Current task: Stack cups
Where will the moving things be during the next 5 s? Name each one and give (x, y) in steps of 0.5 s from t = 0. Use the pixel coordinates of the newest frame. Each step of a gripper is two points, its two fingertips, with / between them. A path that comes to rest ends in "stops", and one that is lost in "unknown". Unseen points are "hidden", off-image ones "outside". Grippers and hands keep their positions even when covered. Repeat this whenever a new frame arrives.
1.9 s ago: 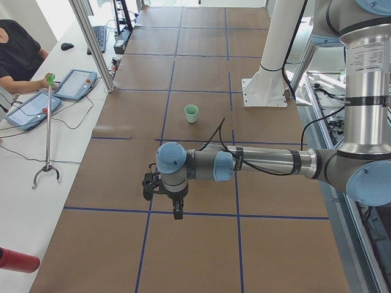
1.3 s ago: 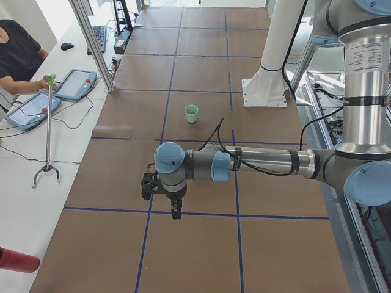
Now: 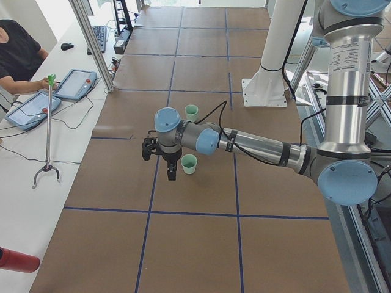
light green cup: (189, 164) (189, 164) (189, 164) (189, 164) (189, 164) (189, 163) (188, 150) (185, 131) (187, 114) (190, 99) (190, 100)
robot gripper: (172, 180)/(172, 175) (177, 180)/(178, 175) (183, 180)/(183, 175) (188, 179)/(188, 173) (190, 177)/(190, 170) (189, 172)/(190, 167) (188, 157)/(188, 153) (186, 136)/(187, 131) (188, 118)/(189, 114) (192, 103)/(193, 99) (191, 103)/(192, 100)

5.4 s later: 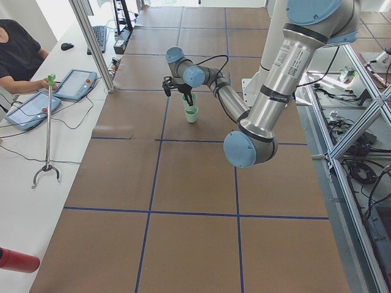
light green cup: (189, 102) (190, 103) (191, 106) (191, 111) stops
robot gripper: (191, 106)/(191, 102) (192, 106)/(192, 102) (191, 107)/(192, 103) (190, 110)/(190, 105) (171, 127)/(172, 123) (152, 144)/(153, 140) (156, 174)/(158, 169) (163, 205)/(165, 200) (166, 222)/(169, 216) stops

